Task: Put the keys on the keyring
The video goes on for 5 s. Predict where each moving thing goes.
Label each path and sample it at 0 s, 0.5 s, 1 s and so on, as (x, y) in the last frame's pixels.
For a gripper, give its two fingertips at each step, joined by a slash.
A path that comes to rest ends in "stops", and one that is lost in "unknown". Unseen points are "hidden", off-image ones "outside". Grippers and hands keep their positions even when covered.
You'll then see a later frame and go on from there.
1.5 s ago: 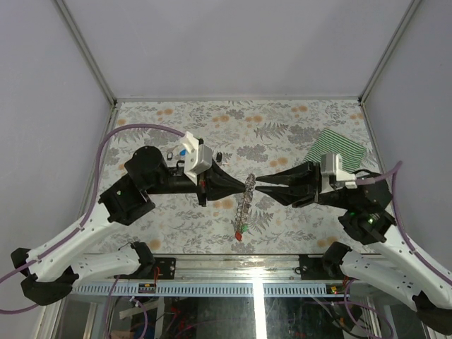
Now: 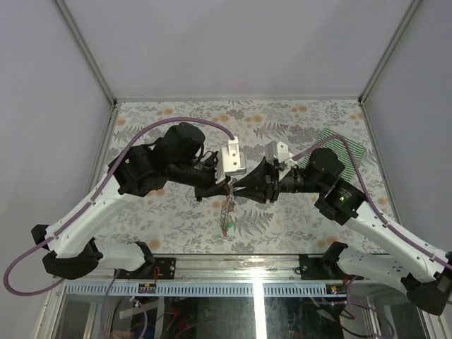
metal key ring with tags: (229, 207) (231, 207) (234, 206) (235, 207) (236, 208) (237, 210) (240, 210) (241, 210) stops
robot's left gripper: (230, 192)/(230, 192) (230, 192)/(230, 192) (230, 191)/(230, 192) (226, 193)/(227, 198) (232, 186)/(233, 190) (237, 189)/(238, 194) (239, 191)/(240, 196) (238, 190)/(239, 196) (238, 189)/(239, 197) (244, 192)/(244, 194) (243, 194)/(243, 194)
robot's right gripper: (233, 192)/(233, 185) (232, 192)/(232, 186) (232, 190)/(232, 190) (238, 190)/(238, 190) (240, 191)/(240, 191) (241, 191)/(241, 191) (243, 192)/(243, 192) (243, 191)/(243, 191) (244, 189)/(244, 189) (244, 188)/(244, 188) (245, 189)/(245, 185)

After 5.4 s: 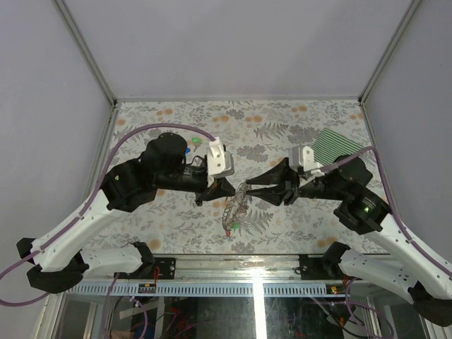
robot's right gripper: (245, 190)/(246, 181) (237, 193)/(237, 184) (232, 194)/(232, 185) (231, 192)/(231, 186) (231, 190)/(231, 190) (236, 186)/(236, 186) (237, 184)/(237, 184) (239, 184)/(239, 184) stops

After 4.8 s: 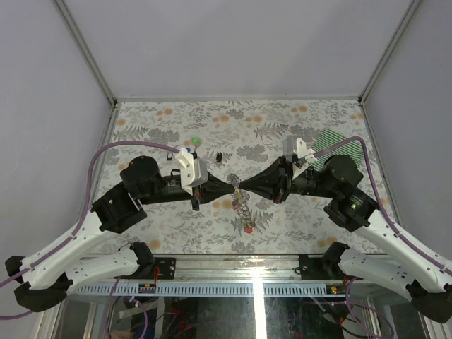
metal key ring with tags: (241, 202) (241, 201) (242, 201) (240, 203) (243, 203) (244, 203) (243, 203) (241, 202) (254, 201) (267, 202) (270, 205)
robot's left gripper: (236, 189)/(236, 189) (237, 188)/(237, 188) (240, 189)/(240, 189) (241, 190)/(241, 190) (241, 187)/(241, 187) (241, 187)/(241, 187) (241, 186)/(241, 186) (239, 185)/(239, 185) (237, 180)/(240, 187) (208, 157)/(219, 165) (185, 155)/(200, 158)
robot's right gripper: (240, 184)/(240, 184) (241, 180)/(241, 180) (242, 180)/(242, 180) (244, 178)/(244, 178) (245, 177)/(245, 177) (244, 178)/(244, 178) (244, 176)/(244, 176) (242, 178)/(242, 178) (256, 175)/(256, 175) (272, 182)/(272, 182) (267, 190)/(267, 190)

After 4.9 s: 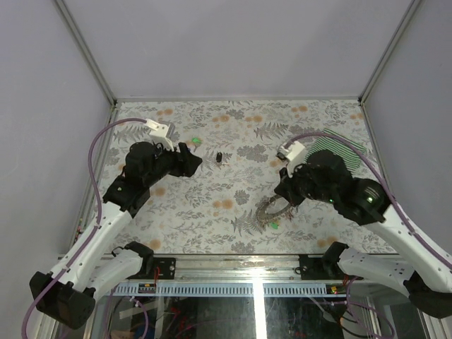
metal key ring with tags: (275, 207) (248, 199) (241, 196) stops
robot's left gripper: (187, 155)/(201, 158) (178, 160)/(193, 161) (177, 163)/(192, 163) (190, 157)/(205, 157) (212, 162)/(224, 163) (208, 190)/(219, 191) (215, 189)/(223, 190) (218, 192)/(224, 193) (221, 193)/(225, 194) (223, 195)/(223, 195) (225, 192)/(226, 192)
robot's right gripper: (275, 190)/(275, 190) (239, 180)/(239, 180) (232, 173)/(240, 167) (250, 185)/(261, 180) (262, 203)/(272, 199) (261, 206)/(271, 203) stops

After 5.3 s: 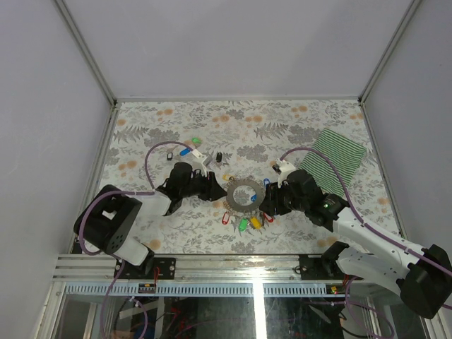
metal key ring with tags: (244, 196) (244, 196) (244, 196) (244, 196) (244, 196) (241, 193) (234, 187) (228, 182) (234, 193) (236, 204) (237, 205)
robot's left gripper: (222, 189)/(227, 191) (220, 193)/(226, 195) (224, 193)/(230, 194) (224, 194)/(229, 196) (225, 197)/(226, 198) (223, 194)/(223, 194) (223, 179)/(223, 179) (226, 173)/(226, 173) (228, 180)/(228, 180) (231, 192)/(231, 192) (232, 191)/(232, 191)
robot's right gripper: (260, 208)/(269, 204) (260, 208)/(269, 204) (260, 208)/(269, 205) (259, 208)/(268, 205) (259, 208)/(268, 205) (259, 208)/(268, 204) (260, 199)/(269, 194) (256, 195)/(262, 185) (249, 198)/(250, 184) (244, 196)/(244, 183) (238, 195)/(238, 184)

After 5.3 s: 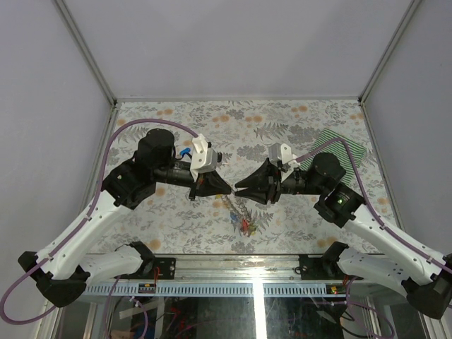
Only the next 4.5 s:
metal key ring with tags: (239, 206) (238, 200) (242, 193) (246, 197) (237, 188) (239, 183) (239, 188) (239, 184) (239, 186) (239, 188)
robot's left gripper: (232, 191)/(232, 191) (231, 185)/(231, 191) (231, 178)/(232, 185) (234, 174)/(235, 180) (231, 172)/(232, 178) (232, 171)/(232, 173) (233, 174)/(233, 176) (237, 173)/(237, 177) (238, 173)/(238, 177) (233, 170)/(233, 176)
robot's right gripper: (235, 193)/(235, 185) (236, 189)/(236, 189) (244, 180)/(244, 180) (244, 181)/(244, 181) (237, 177)/(237, 177) (240, 167)/(240, 167) (241, 169)/(241, 169) stops

